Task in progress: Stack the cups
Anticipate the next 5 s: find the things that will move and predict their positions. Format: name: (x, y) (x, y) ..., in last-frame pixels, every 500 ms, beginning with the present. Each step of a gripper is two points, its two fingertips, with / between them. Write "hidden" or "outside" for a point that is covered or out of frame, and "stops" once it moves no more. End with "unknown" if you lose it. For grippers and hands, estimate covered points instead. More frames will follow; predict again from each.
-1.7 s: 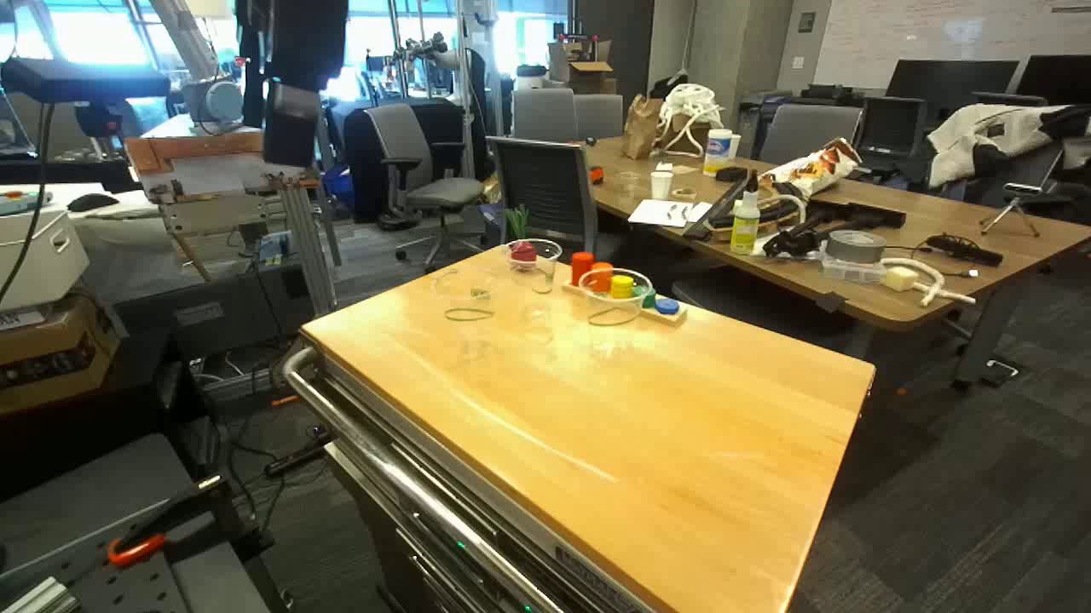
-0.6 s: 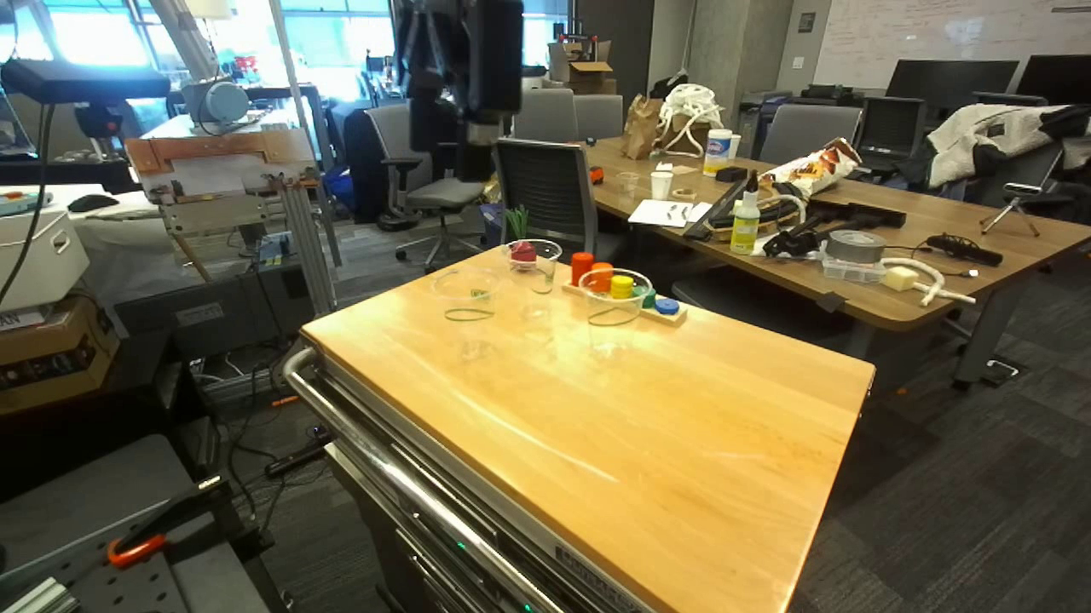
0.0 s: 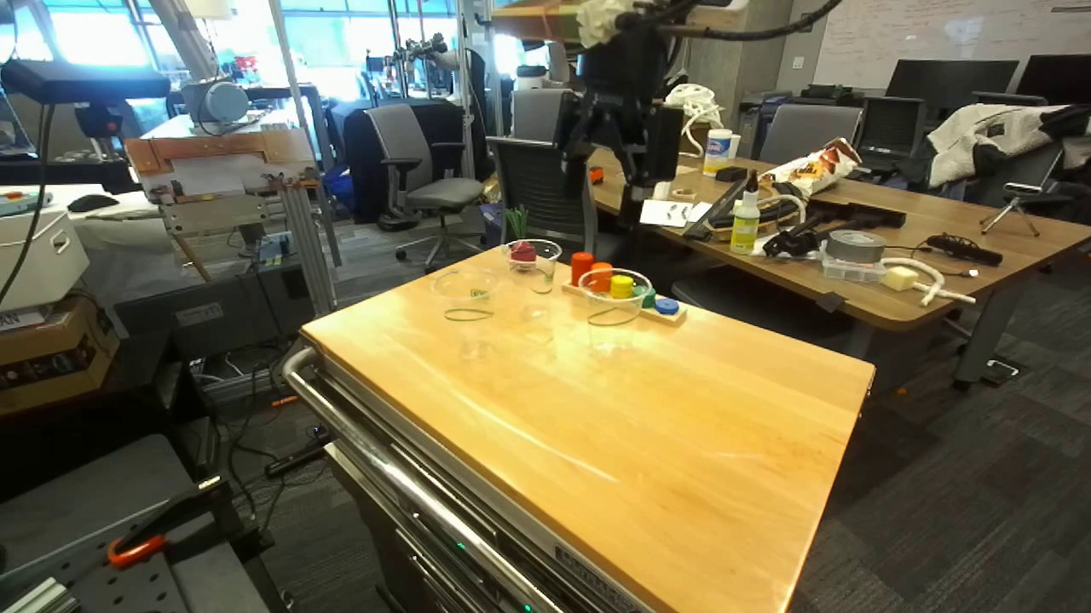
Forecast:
clear plastic cup: (612, 310) (612, 310) (612, 309) (612, 307) (610, 302) (601, 254) (546, 189) (461, 217) (448, 251) (456, 286) (457, 312)
gripper: (628, 226)/(575, 203) (667, 273)/(618, 248) (661, 328)/(616, 300) (644, 327)/(625, 314) (631, 306)/(629, 304) (626, 254)/(625, 252) (568, 169)/(566, 167) (459, 211)/(458, 209) (462, 257)/(460, 254) (466, 266)/(461, 260) (474, 278)/(447, 252)

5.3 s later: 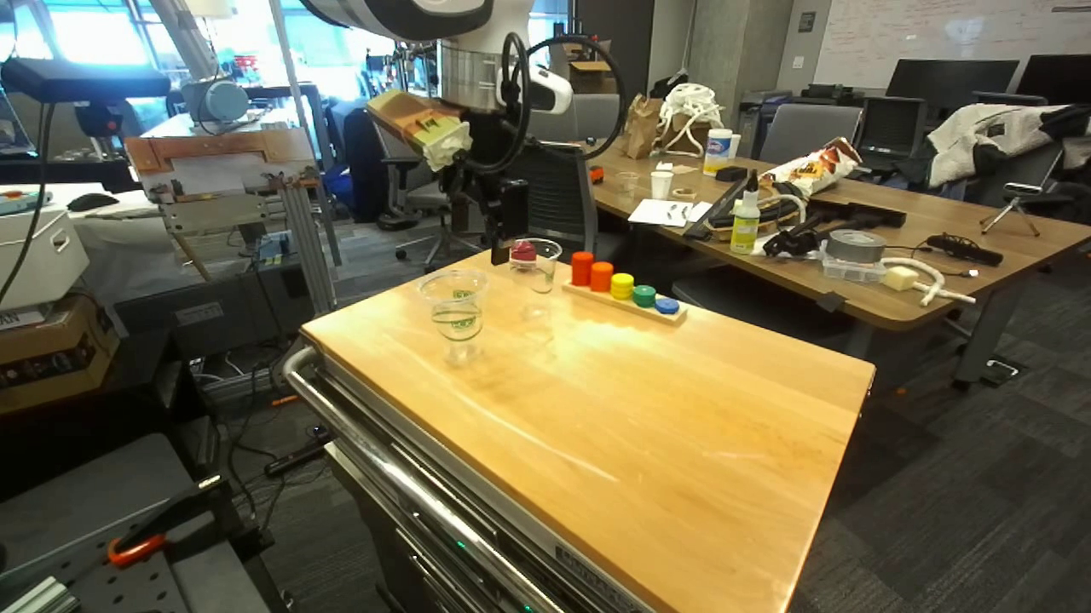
clear plastic cup: (535, 278) (535, 278) (536, 278) (537, 281) (536, 270) (540, 201) (488, 145) (450, 195) (448, 238) (432, 259) (444, 284)
gripper: (497, 265)/(460, 235) (536, 267)/(498, 247) (563, 262)/(531, 245) (556, 293)/(545, 286) (547, 285)/(545, 283) (560, 207)/(558, 206) (504, 140)/(503, 139) (465, 206)/(463, 205) (464, 255)/(462, 253) (444, 270)/(442, 268) (451, 284)/(438, 273)

